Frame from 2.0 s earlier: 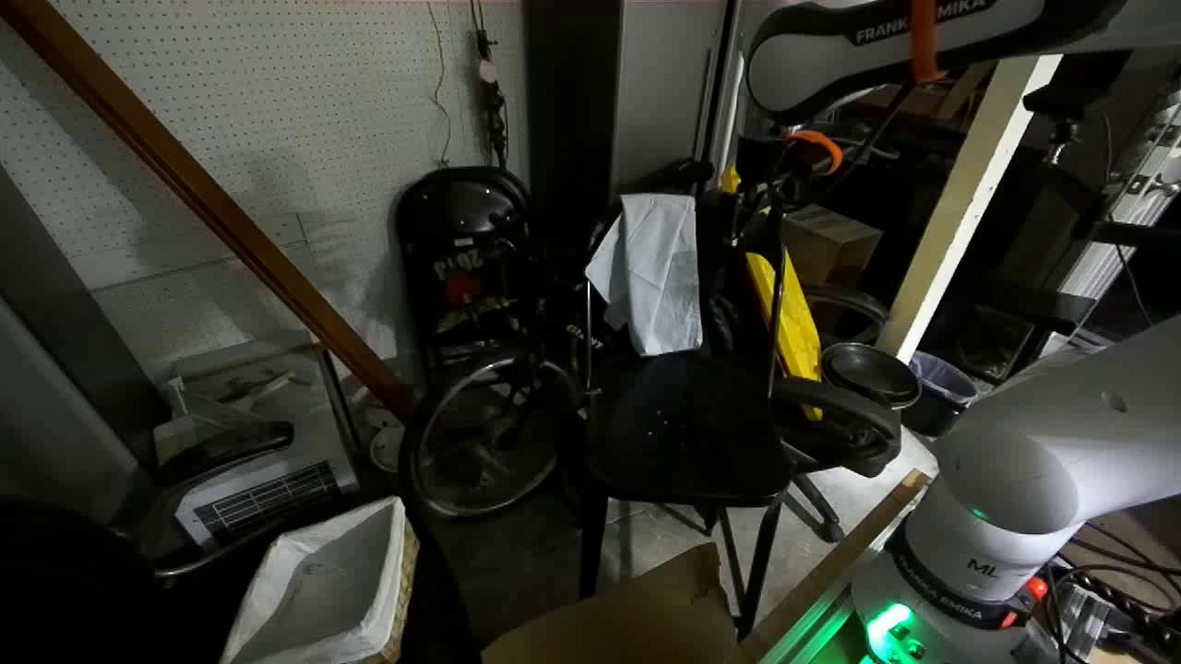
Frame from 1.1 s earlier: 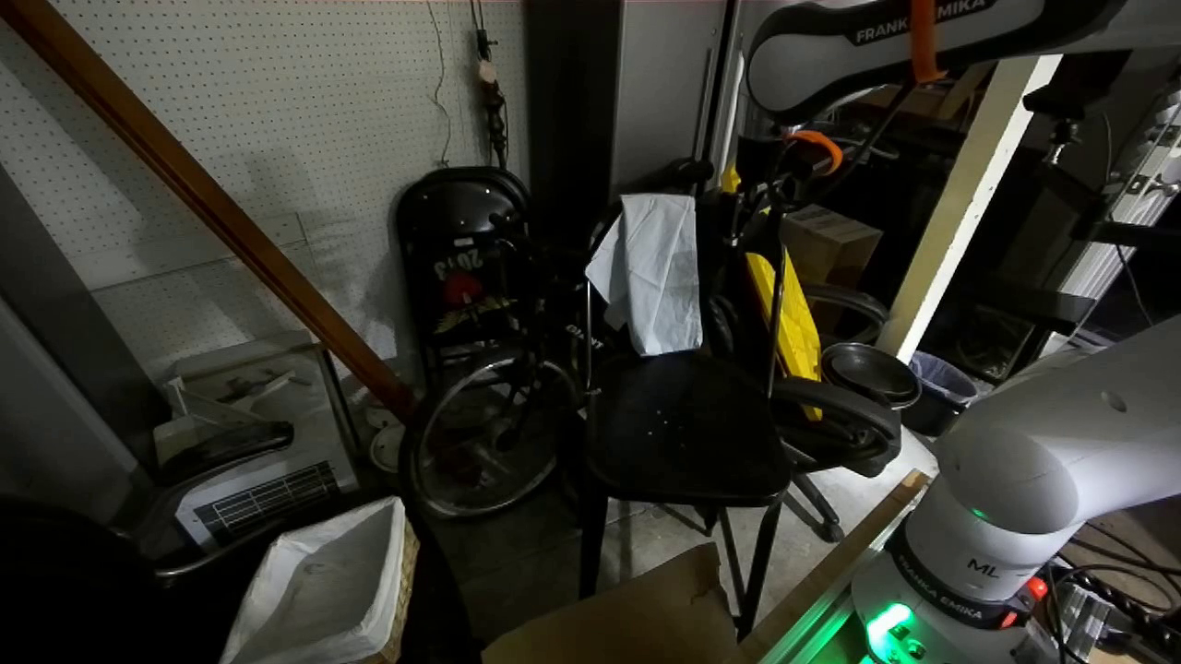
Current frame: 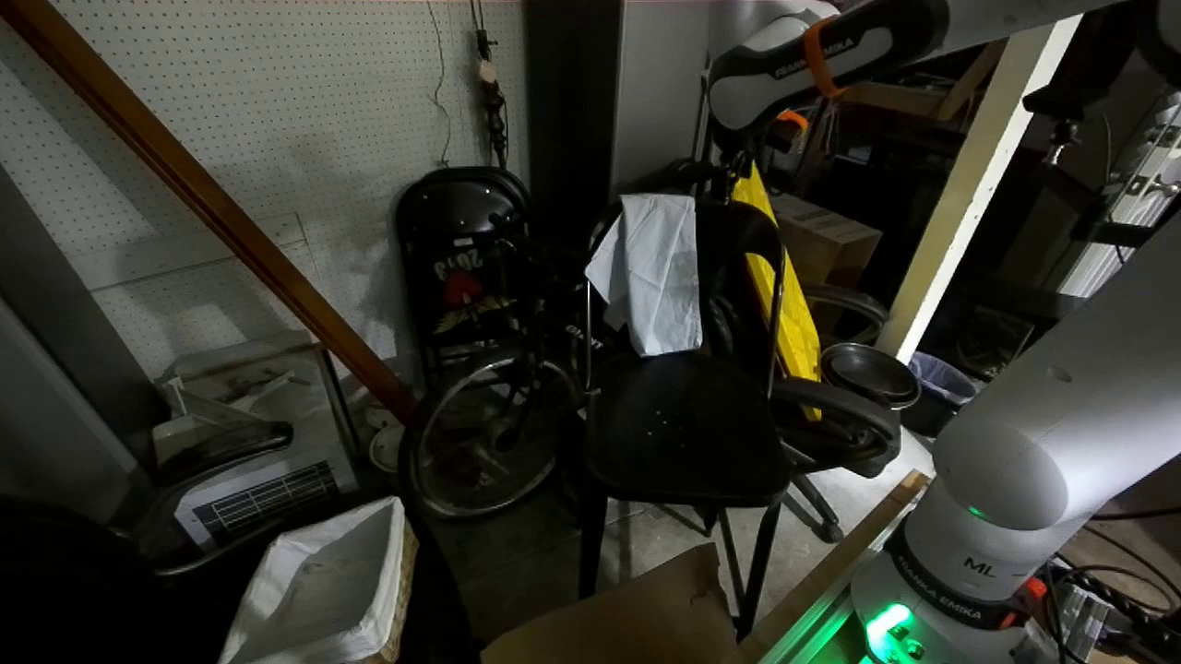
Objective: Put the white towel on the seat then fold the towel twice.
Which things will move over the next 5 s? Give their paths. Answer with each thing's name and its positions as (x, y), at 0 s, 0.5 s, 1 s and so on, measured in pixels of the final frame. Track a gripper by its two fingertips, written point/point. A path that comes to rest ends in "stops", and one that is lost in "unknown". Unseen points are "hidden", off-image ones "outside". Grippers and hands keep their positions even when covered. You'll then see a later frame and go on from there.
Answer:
white towel: (650, 269) (650, 269) (650, 269) (650, 269) (648, 269) (649, 264) (651, 259) (645, 263) (663, 309) (706, 363) (687, 342)
gripper: (746, 176)/(727, 208) (698, 161)/(695, 191) (673, 173)/(678, 200) (668, 184)/(672, 208) (663, 195)/(664, 208) (662, 195)/(663, 201) (660, 186)/(660, 187) (660, 200)/(661, 201) (687, 241)/(688, 241) (715, 247)/(717, 246) (715, 274)/(716, 273)

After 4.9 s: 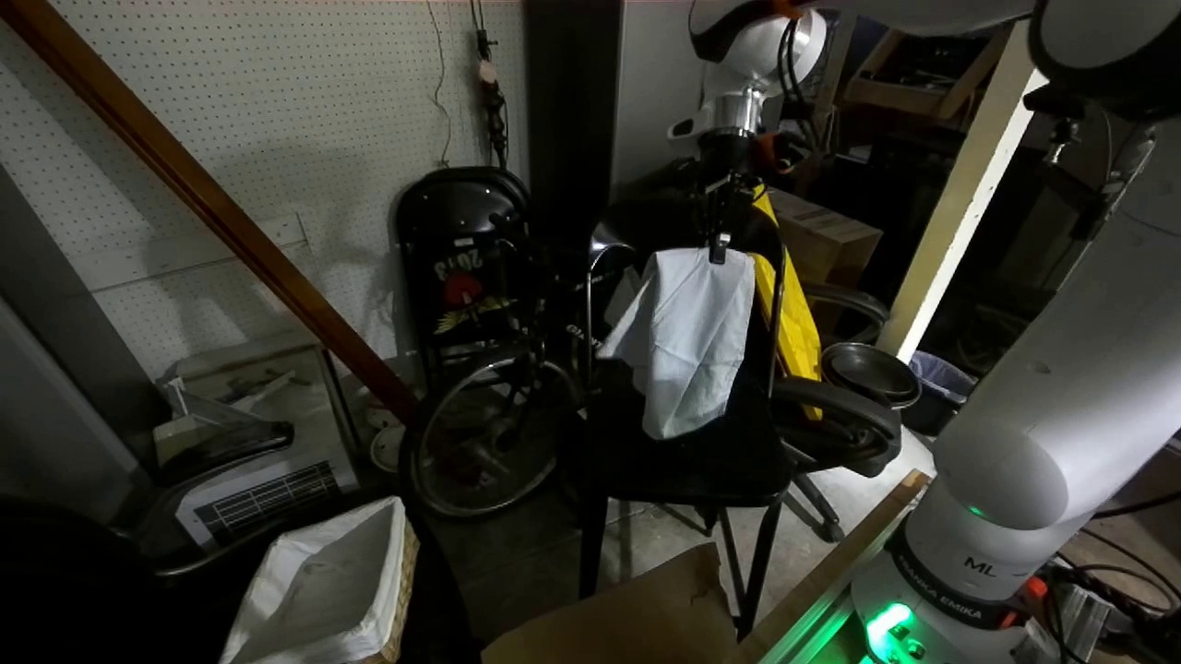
white towel: (687, 338) (687, 373) (689, 389) stops
gripper: (717, 265)/(718, 264) (689, 311)/(690, 311) (685, 306)/(685, 306) (689, 303)/(689, 306) (693, 289)/(689, 304) (697, 277)/(692, 297) (691, 284)/(686, 305) (670, 332)/(661, 355) (685, 373)/(665, 399) (691, 388)/(670, 420) (692, 383)/(670, 417)

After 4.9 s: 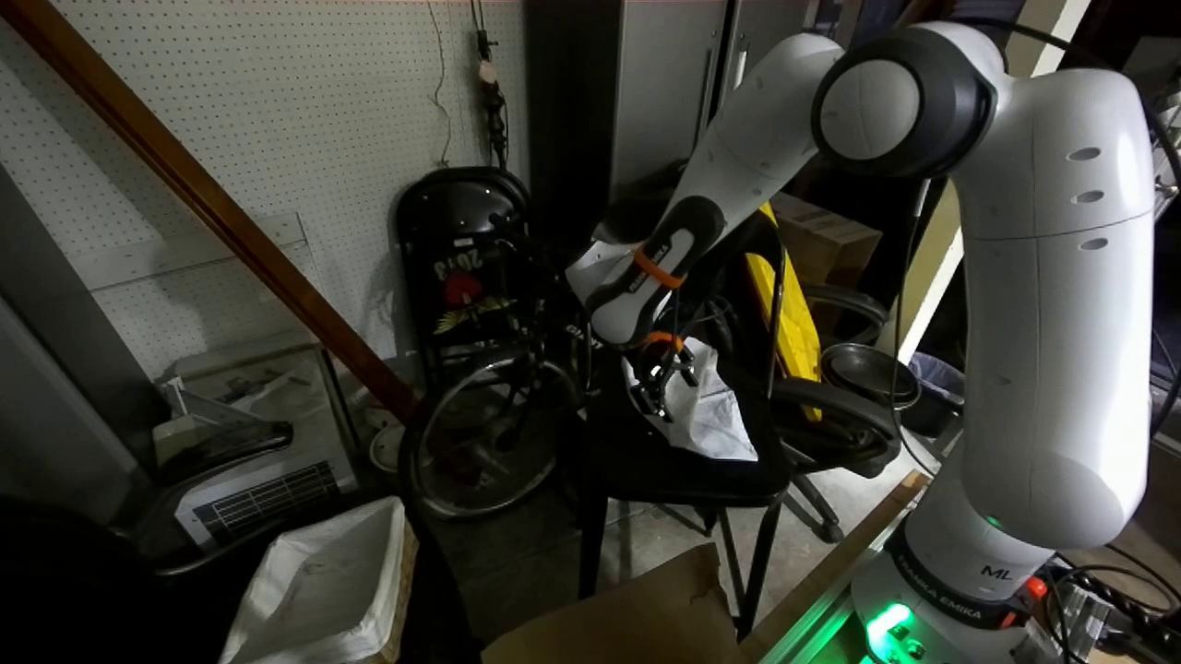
white towel: (688, 393) (688, 393) (688, 393) (688, 393) (688, 393) (676, 406) (668, 416) (676, 412) (683, 407) (675, 402) (656, 405)
gripper: (693, 384)/(671, 417) (681, 389)/(661, 426) (674, 404)/(656, 441) (677, 408)/(665, 439) (678, 415)/(674, 426) (662, 423)/(661, 425) (647, 435)/(646, 438) (676, 449)/(677, 451) (710, 392)/(711, 395) (682, 357)/(683, 359) (629, 375)/(630, 377)

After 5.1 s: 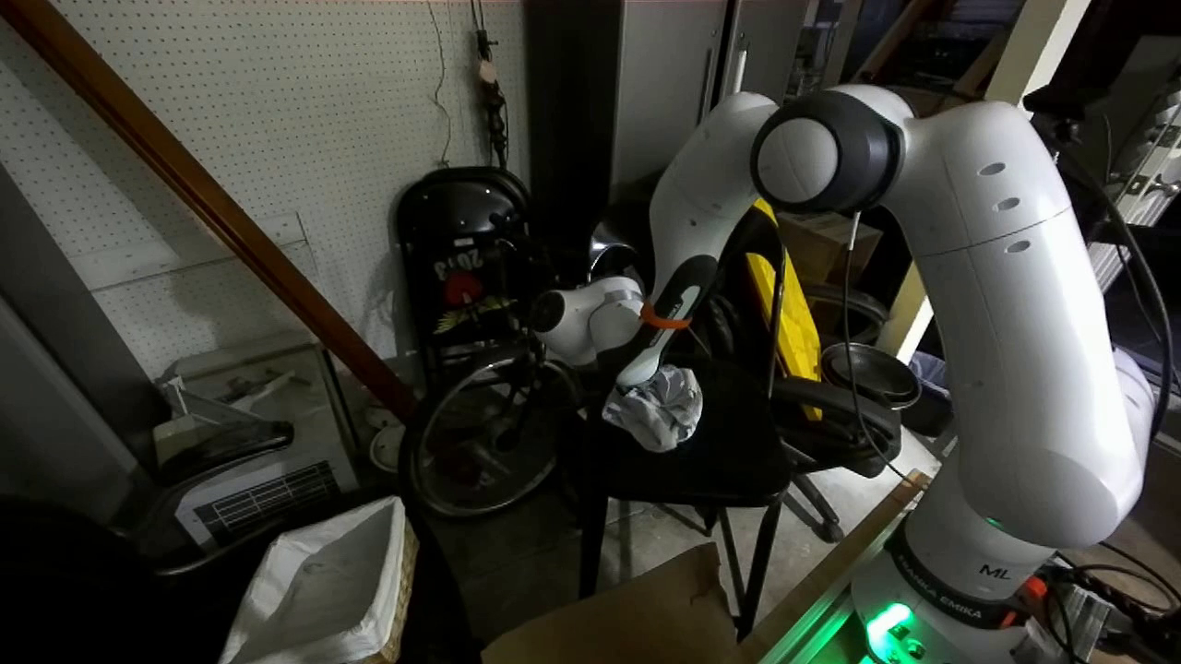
gripper: (625, 379)/(626, 381) (609, 385)/(619, 397) (601, 375)/(621, 405) (605, 375)/(621, 413) (636, 364)/(637, 403) (651, 351)/(638, 385) (645, 339)/(633, 356) (626, 332)/(626, 333) (609, 359)/(609, 359) (612, 392)/(611, 393) (625, 409)/(625, 410)

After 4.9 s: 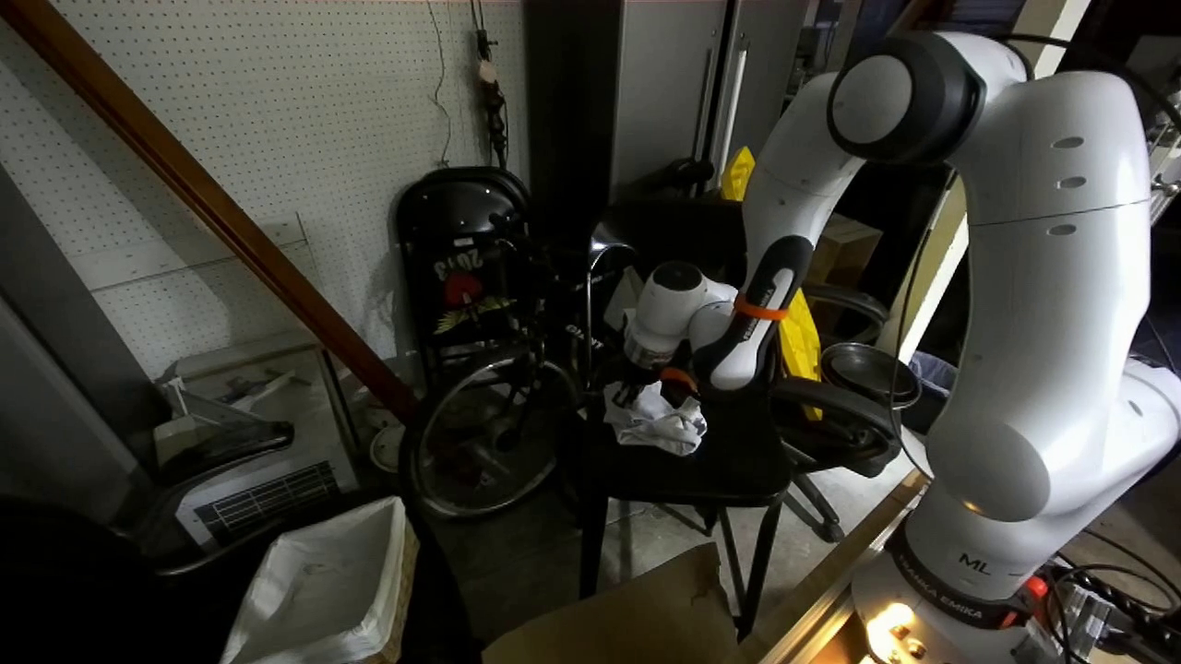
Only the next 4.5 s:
gripper: (623, 409)/(623, 409) (643, 410)/(643, 410) (639, 416)/(639, 416) (631, 416)/(631, 416) (637, 415)/(637, 416) (664, 404)/(663, 404) (688, 387)/(684, 391) (707, 359)/(683, 372) (718, 329)/(678, 337) (742, 300)/(703, 307)

